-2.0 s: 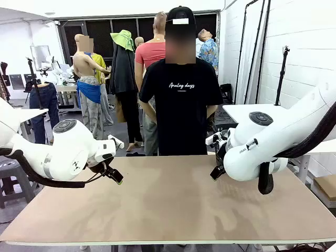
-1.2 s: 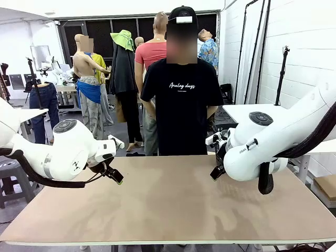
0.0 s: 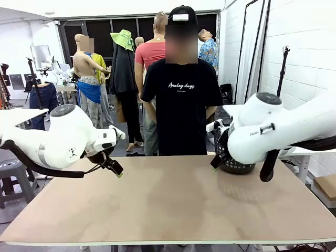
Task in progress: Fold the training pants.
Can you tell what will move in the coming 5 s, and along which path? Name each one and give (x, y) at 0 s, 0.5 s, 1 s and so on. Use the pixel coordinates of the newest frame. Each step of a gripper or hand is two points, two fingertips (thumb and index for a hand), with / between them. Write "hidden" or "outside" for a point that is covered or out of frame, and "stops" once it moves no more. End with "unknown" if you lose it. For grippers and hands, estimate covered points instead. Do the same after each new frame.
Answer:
grey training pants: (237, 150) (237, 150) (237, 150) (237, 150) (237, 150) (237, 150) (237, 150) (237, 151) (239, 145) (230, 92) (209, 68)
hand on the left: outside (157, 156)/(154, 162) (166, 156)/(163, 161) (174, 156)/(172, 161) (199, 121)/(198, 126) (229, 120)/(228, 128) (238, 131)/(237, 138) (242, 142)/(241, 148) (248, 135)/(245, 140) (221, 65)/(222, 72) (188, 33)/(187, 36)
hand on the right: outside (212, 152)/(214, 159) (218, 151)/(220, 157) (224, 149)/(226, 155) (227, 139)/(229, 145) (228, 131)/(232, 136) (228, 130)/(232, 133) (228, 129)/(233, 132) (228, 129)/(233, 132) (228, 126)/(233, 131) (229, 104)/(230, 109)
robot's left gripper: (120, 175)/(106, 167) (118, 158)/(103, 149) (116, 146)/(100, 136) stops
robot's right gripper: (229, 159)/(214, 169) (234, 145)/(219, 155) (234, 135)/(218, 145) (234, 131)/(218, 142) stops

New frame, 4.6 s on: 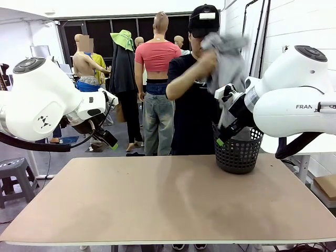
grey training pants: (228, 81) (204, 64) (181, 47) (160, 80) (160, 93) (169, 108) (178, 118) (179, 119) (174, 126) (178, 139) (178, 148)
hand on the left: (215, 51)/(218, 59) (181, 28)/(180, 30) (148, 5)/(142, 2) (134, 37)/(129, 35) (145, 70)/(138, 71) (155, 93)/(151, 97) (166, 90)/(168, 98) (171, 68)/(177, 73) (165, 81)/(166, 81) (162, 101)/(161, 108) (153, 112)/(154, 121)
hand on the right: (228, 126)/(233, 130) (229, 98)/(229, 104) (229, 70)/(225, 78) (186, 79)/(181, 84) (186, 84)/(181, 90) (187, 72)/(184, 77) (181, 62)/(178, 66) (180, 84)/(174, 89) (194, 115)/(191, 122) (203, 110)/(203, 117) (199, 111)/(200, 118)

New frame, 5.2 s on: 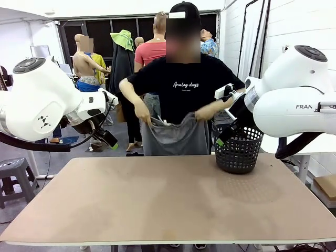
grey training pants: (176, 150) (165, 100) (165, 92) (168, 106) (171, 112) (174, 113) (178, 114) (178, 113) (176, 111) (175, 108) (176, 104)
hand on the left: (149, 117)/(151, 125) (142, 41)/(138, 54) (129, 17)/(127, 25) (136, 36)/(138, 37) (144, 46)/(146, 46) (152, 49)/(153, 53) (161, 53)/(159, 60) (167, 50)/(165, 59) (171, 43)/(171, 52) (173, 35)/(173, 44) (174, 26)/(172, 34)
hand on the right: (196, 113)/(196, 119) (204, 36)/(207, 48) (213, 13)/(214, 22) (205, 28)/(204, 38) (200, 38)/(199, 48) (199, 43)/(197, 52) (198, 49)/(195, 57) (196, 68)/(192, 77) (193, 96)/(187, 106) (194, 115)/(188, 125) (197, 129)/(193, 136)

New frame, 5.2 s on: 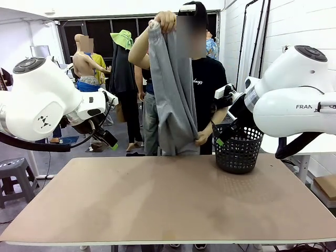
grey training pants: (176, 102) (177, 110) (177, 114) (169, 118) (166, 116) (165, 113) (162, 110) (160, 107) (161, 106) (165, 109) (169, 112)
hand on the left: (174, 22)/(172, 30) (175, 43)/(175, 51) (177, 54)/(178, 61) (161, 64)/(162, 73) (166, 59)/(167, 66) (167, 55)/(169, 61) (161, 47)/(162, 54) (156, 41)/(157, 49) (155, 41)/(156, 49) (161, 45)/(161, 54) (167, 54)/(167, 64)
hand on the right: (198, 134)/(195, 141) (197, 110)/(196, 121) (186, 57)/(184, 64) (180, 66)/(177, 73) (180, 61)/(177, 68) (185, 87)/(182, 90) (183, 115)/(181, 119) (184, 123)/(182, 129) (190, 124)/(185, 129) (195, 131)/(189, 137) (205, 136)/(201, 142)

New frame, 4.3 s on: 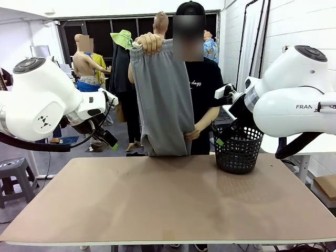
grey training pants: (163, 108) (167, 110) (172, 113) (176, 116) (173, 123) (173, 122) (174, 123) (175, 125) stops
hand on the left: (159, 41)/(159, 50) (165, 51)/(165, 60) (171, 60)/(171, 70) (177, 69)/(177, 79) (175, 77)/(173, 88) (176, 76)/(174, 88) (177, 78)/(175, 90) (180, 81)/(178, 92) (180, 82)/(178, 93) (181, 84)/(178, 95) (182, 85)/(180, 96)
hand on the right: (192, 129)/(184, 134) (201, 134)/(197, 140) (211, 139)/(209, 146) (220, 144)/(221, 151) (224, 145)/(225, 152) (221, 145)/(222, 152) stops
robot's left gripper: (115, 148)/(99, 138) (115, 148)/(99, 138) (115, 148)/(99, 138) (115, 148)/(99, 138) (115, 148)/(99, 138) (115, 148)/(99, 138) (110, 150)/(100, 135) (101, 153)/(100, 134) (99, 152)/(99, 133) (105, 148)/(108, 129) (118, 154)/(122, 135)
robot's right gripper: (235, 132)/(220, 143) (235, 132)/(220, 143) (235, 132)/(220, 143) (235, 132)/(220, 143) (235, 132)/(220, 143) (235, 132)/(220, 143) (234, 131)/(225, 147) (234, 129)/(235, 148) (235, 129)/(236, 147) (232, 125)/(231, 142) (218, 133)/(219, 149)

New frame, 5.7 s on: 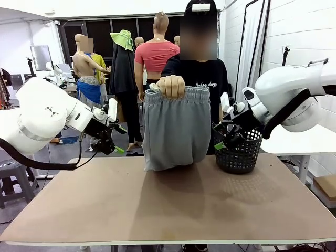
hand on the left: (183, 86)/(181, 97) (184, 88)/(182, 99) (184, 90)/(183, 101) (185, 91)/(183, 102) (185, 91)/(184, 102) (186, 91)/(184, 101) (187, 90)/(185, 101) (187, 89)/(185, 100) (196, 83)/(185, 98) (199, 82)/(184, 98) (199, 83)/(183, 99)
robot's left gripper: (123, 152)/(126, 133) (136, 149)/(139, 130) (143, 139)/(145, 119) (150, 138)/(151, 119) (154, 133)/(153, 116) (159, 130)/(158, 114) (166, 126)/(164, 111) (168, 125)/(166, 110) (170, 121)/(169, 109) (171, 116)/(170, 110) (170, 114)/(170, 113)
robot's right gripper: (215, 131)/(216, 147) (209, 124)/(208, 140) (205, 124)/(205, 141) (203, 123)/(205, 139) (200, 120)/(202, 137) (197, 118)/(199, 134) (196, 114)/(199, 130) (194, 110)/(196, 124) (191, 108)/(193, 119) (188, 111)/(190, 117) (187, 113)/(188, 114)

